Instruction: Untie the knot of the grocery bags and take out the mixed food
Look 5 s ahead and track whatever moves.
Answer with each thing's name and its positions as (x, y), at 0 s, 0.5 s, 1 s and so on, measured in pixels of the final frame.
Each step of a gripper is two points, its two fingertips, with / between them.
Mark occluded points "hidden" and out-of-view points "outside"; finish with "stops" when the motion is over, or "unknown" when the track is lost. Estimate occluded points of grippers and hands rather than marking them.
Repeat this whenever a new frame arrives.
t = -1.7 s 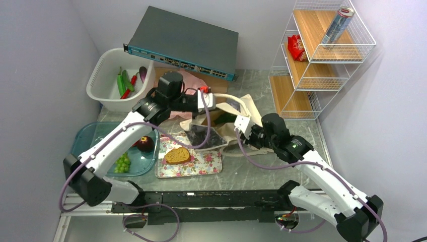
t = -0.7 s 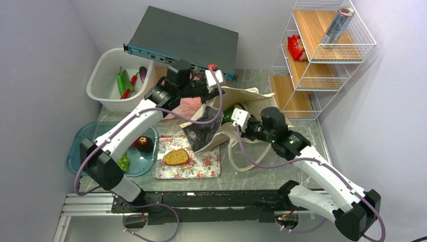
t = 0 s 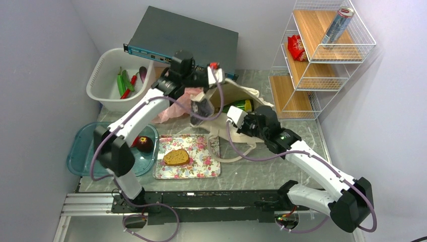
cream canvas tote bag: (232, 115) (230, 128) (227, 133) (225, 133) (226, 133) (226, 132) (226, 132) (226, 131) (228, 130) (227, 129) (227, 123)
green glass bottle: (238, 112) (234, 126) (233, 131) (233, 130) hidden (228, 131) (229, 130) (231, 129) (233, 129) (234, 129) (233, 125)
green glass bottle: (238, 106) (230, 117) (227, 122) (227, 122) hidden hidden hidden hidden hidden hidden hidden
robot's left gripper: (229, 82)/(229, 82) (220, 112)/(220, 112) (222, 110)/(222, 110) (223, 109)/(223, 109) (224, 108)/(224, 108) (222, 102)/(222, 102) (222, 101)/(222, 101) (220, 99)/(220, 99) (221, 101)/(221, 101) (221, 101)/(221, 101) (218, 99)/(218, 99)
robot's right gripper: (238, 122)/(239, 121) (237, 144)/(237, 144) (230, 133)/(230, 133) (229, 145)/(229, 142) (223, 129)/(223, 124) (218, 123)/(218, 115) (224, 125)/(224, 120) (225, 122)/(225, 113) (229, 122)/(231, 113) (231, 123)/(232, 113) (228, 119)/(228, 106)

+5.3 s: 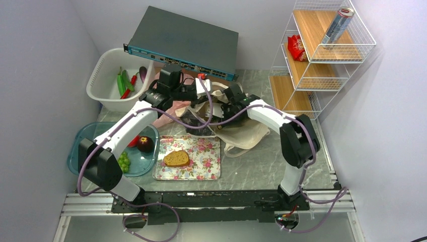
cream canvas tote bag: (227, 119) (230, 121) (229, 124) (227, 128) (225, 132) (224, 129) (225, 120) (224, 121) stops
green glass bottle: (233, 122) (234, 122) (234, 124) (235, 127) (236, 130) (236, 130) hidden hidden (237, 126) (237, 126) hidden
green glass bottle: hidden (225, 112) (227, 113) (230, 115) (233, 117) (234, 117) hidden hidden (235, 114) (237, 115) hidden
robot's left gripper: (216, 98)/(216, 98) (219, 99)/(219, 99) (219, 100)/(219, 100) (217, 84)/(217, 88) (233, 112)/(231, 125) (235, 127)/(235, 138) (242, 117)/(243, 131) (237, 124)/(237, 141) (216, 113)/(216, 124) (234, 118)/(231, 132) (237, 121)/(235, 134)
robot's right gripper: (231, 122)/(230, 111) (235, 123)/(237, 108) (230, 108)/(232, 98) (233, 103)/(234, 102) (237, 106)/(238, 105) (236, 105)/(237, 104) (245, 99)/(246, 99) (240, 104)/(241, 103) stops

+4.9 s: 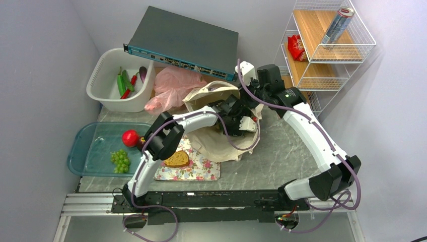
green glass bottle: hidden (236, 127) (236, 127) (234, 125) (232, 123) (229, 122) (229, 121) (228, 122) (226, 120) stops
robot's left gripper: (237, 121)/(234, 134) (228, 123)/(226, 138) (221, 129)/(221, 133) (211, 118)/(210, 122) (223, 110)/(220, 112) (221, 110)/(217, 111) (231, 107)/(216, 110) (228, 105)/(210, 115) (203, 115)/(208, 137) (218, 110)/(227, 125) (224, 107)/(231, 117)
robot's right gripper: (239, 101)/(240, 100) (236, 103)/(237, 103) (236, 104)/(236, 103) (235, 107)/(236, 106) (234, 107)/(234, 107) (233, 107)/(234, 107) (233, 107)/(233, 106) (233, 105)/(233, 104) stops

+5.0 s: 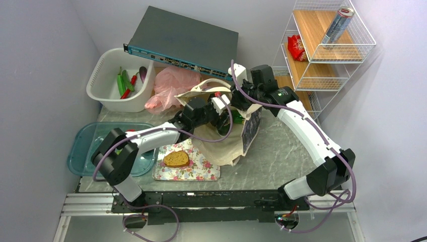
cream canvas tote bag: (220, 124) (220, 123) (221, 117) (220, 111) (220, 110) (220, 111) (220, 112) (220, 114) (220, 114) stops
green glass bottle: (225, 122) (225, 122) (234, 126) (244, 158) (235, 166) (232, 164) stops
robot's left gripper: (224, 106)/(231, 118) (230, 111)/(232, 114) (232, 114)/(234, 120) (253, 147)/(251, 154) (241, 170)/(239, 176) (246, 157)/(240, 176) (225, 102)/(226, 115) (219, 111)/(218, 120) (220, 107)/(219, 117) (218, 114)/(217, 119) (212, 114)/(212, 114)
robot's right gripper: (230, 104)/(231, 103) (230, 104)/(231, 103) (228, 100)/(229, 99) (227, 93)/(228, 93) stops

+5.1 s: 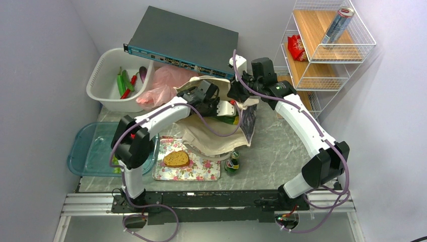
green glass bottle: (225, 118) (226, 118) (226, 119) (225, 120) hidden hidden (220, 109) stops
robot's left gripper: (211, 113)/(211, 113) (216, 105)/(216, 119) (215, 111)/(215, 124) (209, 123)/(209, 124) (201, 111)/(199, 114) (205, 100)/(202, 102) (219, 98)/(208, 102) (219, 95)/(201, 104) (200, 95)/(204, 117) (213, 111)/(225, 125) (215, 101)/(229, 110)

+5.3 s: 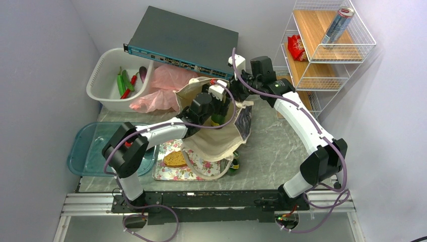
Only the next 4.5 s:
cream canvas tote bag: (213, 121) (213, 120) (212, 120) (213, 118) (214, 115) (216, 112) (218, 109) (221, 108) (225, 108) (228, 108)
green glass bottle: (218, 110) (218, 111) (217, 113) (218, 114) (214, 113) (207, 110) (200, 108) (191, 110) (182, 113) (179, 117)
pink plastic bag: (163, 90) (163, 90) (163, 90) (163, 90) (165, 89) (167, 88) (169, 88) stops
robot's left gripper: (215, 94)/(229, 102) (215, 96)/(228, 103) (220, 99)/(225, 102) (221, 104)/(225, 108) (220, 96)/(225, 100) (214, 97)/(218, 101) (199, 86)/(204, 91) (171, 72)/(177, 75) (172, 89)/(177, 91) (178, 101)/(183, 103)
robot's right gripper: (226, 96)/(226, 95) (225, 96)/(226, 95) (224, 96)/(224, 96) (224, 92)/(225, 92) (238, 87)/(239, 86) (242, 89)/(243, 88) (244, 90)/(248, 88) (249, 88)/(250, 88) (256, 89)/(257, 88) (260, 91)/(261, 91)

